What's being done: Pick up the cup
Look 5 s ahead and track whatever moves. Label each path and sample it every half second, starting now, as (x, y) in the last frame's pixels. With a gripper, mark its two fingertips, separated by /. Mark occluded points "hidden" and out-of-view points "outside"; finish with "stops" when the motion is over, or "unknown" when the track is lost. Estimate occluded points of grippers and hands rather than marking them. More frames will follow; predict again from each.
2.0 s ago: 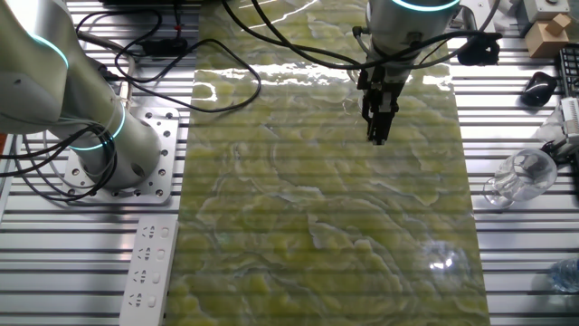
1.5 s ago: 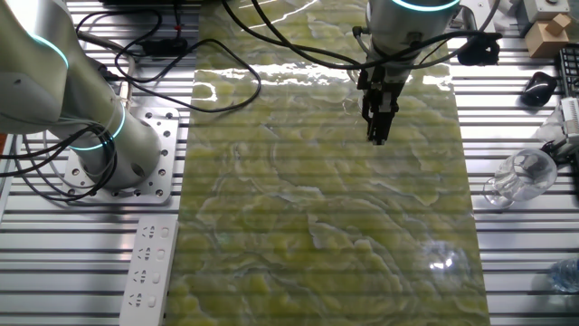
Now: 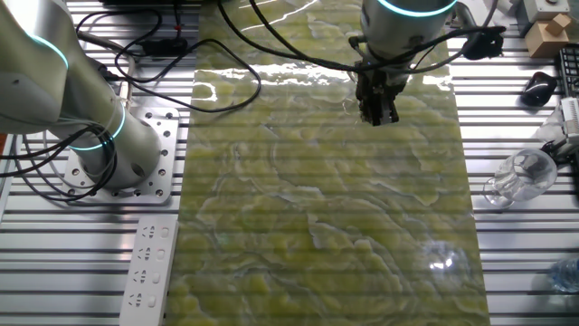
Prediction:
gripper: (366, 116)/(367, 121) (368, 118)/(368, 118) (368, 119)/(368, 119) (370, 108)/(370, 108) (377, 96)/(377, 97) (377, 91)/(379, 99) (374, 78)/(384, 110) (372, 69)/(387, 114) (371, 76)/(388, 110) stops

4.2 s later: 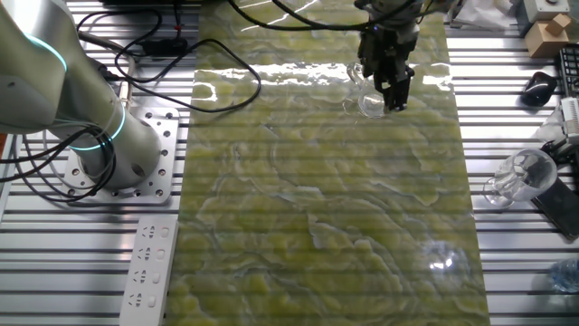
gripper: (369, 78)/(388, 110) (369, 77)/(390, 109) (372, 76)/(390, 110) (370, 67)/(387, 113) (373, 48)/(389, 92) (372, 36)/(385, 79) (371, 36)/(388, 75) (372, 42)/(390, 80) (378, 44)/(397, 81) (379, 48)/(398, 86) (378, 48)/(400, 87)

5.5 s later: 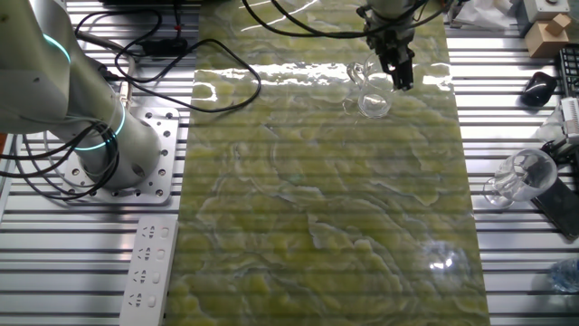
gripper: (374, 49)/(397, 87) (372, 50)/(396, 88) (371, 52)/(396, 88) (370, 52)/(394, 89) (370, 53)/(394, 88) (370, 53)/(395, 89) (369, 51)/(395, 87) (363, 52)/(392, 85) (360, 56)/(393, 86) stops

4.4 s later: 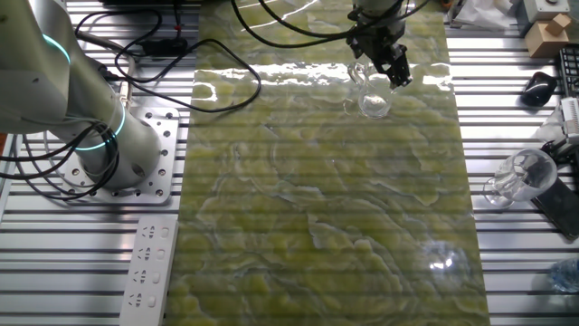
gripper: (359, 57)/(393, 86) (361, 58)/(397, 85) (371, 53)/(406, 82) (372, 51)/(407, 79) (373, 53)/(409, 80) (373, 54)/(408, 82) (370, 56)/(408, 82) stops

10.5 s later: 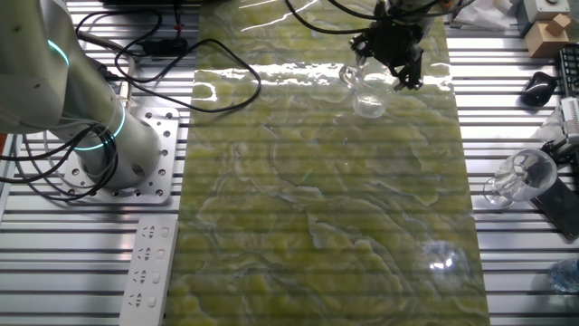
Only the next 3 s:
clear glass mug: (369, 86) (368, 86) (367, 87) (367, 86) (368, 79) (366, 71) (364, 62)
gripper: (360, 66)/(395, 91) (360, 66)/(395, 91) (359, 66)/(395, 90) (359, 66)/(395, 90) (358, 58)/(396, 83) (354, 49)/(392, 76) (354, 38)/(393, 65)

